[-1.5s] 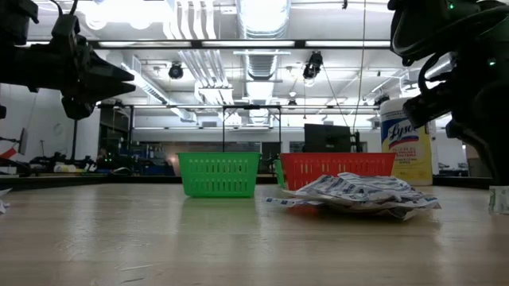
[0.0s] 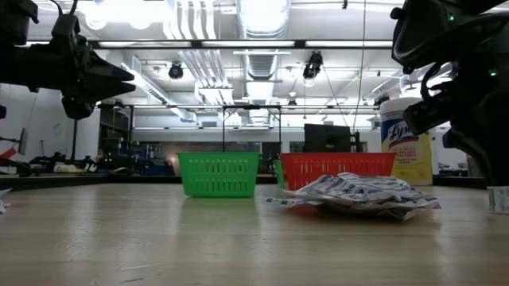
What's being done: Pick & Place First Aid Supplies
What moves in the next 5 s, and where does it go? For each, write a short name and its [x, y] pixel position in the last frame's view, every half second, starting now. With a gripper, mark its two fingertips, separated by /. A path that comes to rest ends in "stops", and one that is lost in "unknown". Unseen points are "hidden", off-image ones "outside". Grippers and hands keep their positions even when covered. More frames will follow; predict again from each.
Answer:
small white packet: hidden hidden hidden [324, 82] [299, 98] hidden hidden hidden hidden hidden hidden
robot's right gripper: outside outside [427, 136]/[427, 136] [326, 71]/[326, 71] [304, 105]/[304, 105] [302, 142]/[302, 142] [307, 161]/[307, 161] [306, 160]/[309, 160] [317, 125]/[321, 126] [393, 86]/[393, 88] [454, 100]/[453, 105]

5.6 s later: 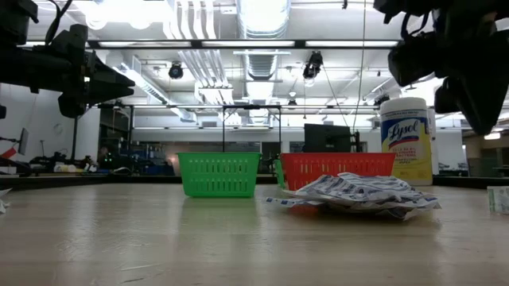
white packet with green print: [501, 199] [501, 199] [501, 199] [499, 195] [497, 198] [496, 202] [497, 200] [495, 196] [490, 197] stops
robot's right gripper: [490, 125]/[485, 133] [507, 154]/[501, 159] [498, 170]/[493, 172] [504, 193]/[498, 193] [491, 189]/[487, 189] [493, 176]/[486, 177] [499, 186]/[490, 187] outside/[502, 202] [493, 200]/[491, 197] [497, 180]/[495, 178] [485, 183]/[483, 181]

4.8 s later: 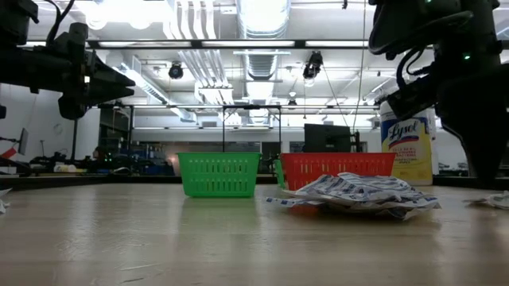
white packet with green print: [488, 200] [488, 200] [488, 198] [479, 180] [471, 162] [462, 144] [410, 137] [358, 131] [305, 125] hidden hidden
robot's right gripper: [486, 181]/[484, 179] [489, 187]/[487, 184] [497, 201]/[495, 197] [502, 201]/[502, 200] [499, 190]/[499, 190] [472, 133]/[472, 133] [369, 59]/[369, 60] [328, 87]/[328, 87] [317, 120]/[317, 120] [298, 141]/[298, 141] [310, 161]/[311, 161]

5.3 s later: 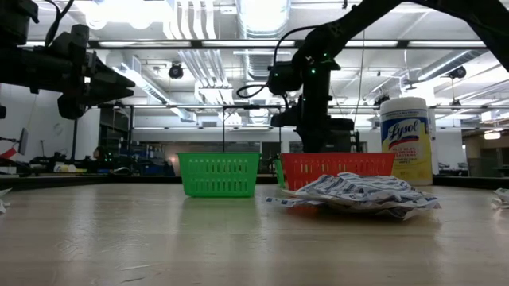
robot's right gripper: [311, 160]/[311, 160] [308, 155]/[313, 155] [336, 100]/[340, 102] [420, 95]/[424, 97] [466, 115]/[469, 118] [475, 108]/[478, 112] outside outside outside outside outside

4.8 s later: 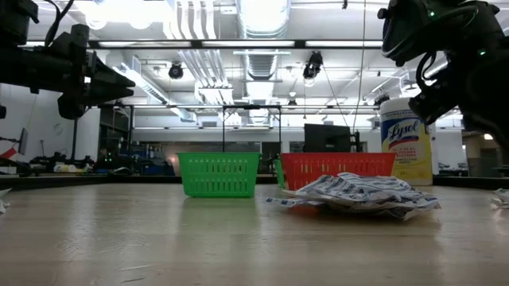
small white packet: [504, 196] [504, 196] [504, 196] [504, 196] [504, 197] [504, 199] [504, 199] [480, 188] [485, 159] [462, 152] [440, 144]
flat white wrapper: [505, 203] [505, 203] [505, 203] [505, 203] [505, 203] [505, 203] [505, 203] [493, 188] [492, 170] [489, 178] [485, 186]
robot's right gripper: outside outside outside outside [507, 193]/[507, 193] outside outside [475, 183]/[475, 183] [480, 150]/[480, 150] [446, 136]/[446, 136] [440, 151]/[440, 151]

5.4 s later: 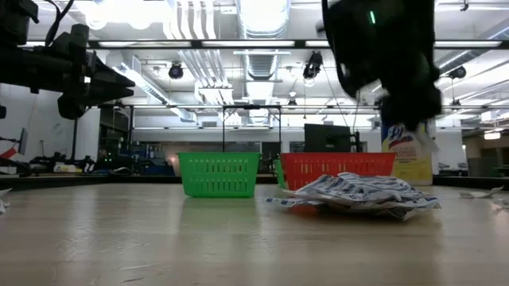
small white packet: [422, 138] [351, 108] hidden hidden hidden hidden hidden hidden hidden hidden hidden
robot's right gripper: [410, 127]/[410, 127] [345, 86]/[345, 86] [310, 94]/[310, 94] [306, 111]/[306, 111] [305, 144]/[305, 144] [306, 158]/[306, 158] [306, 158]/[309, 158] [298, 135]/[306, 137] [362, 86]/[368, 88] [427, 101]/[433, 101] [457, 146]/[468, 145]

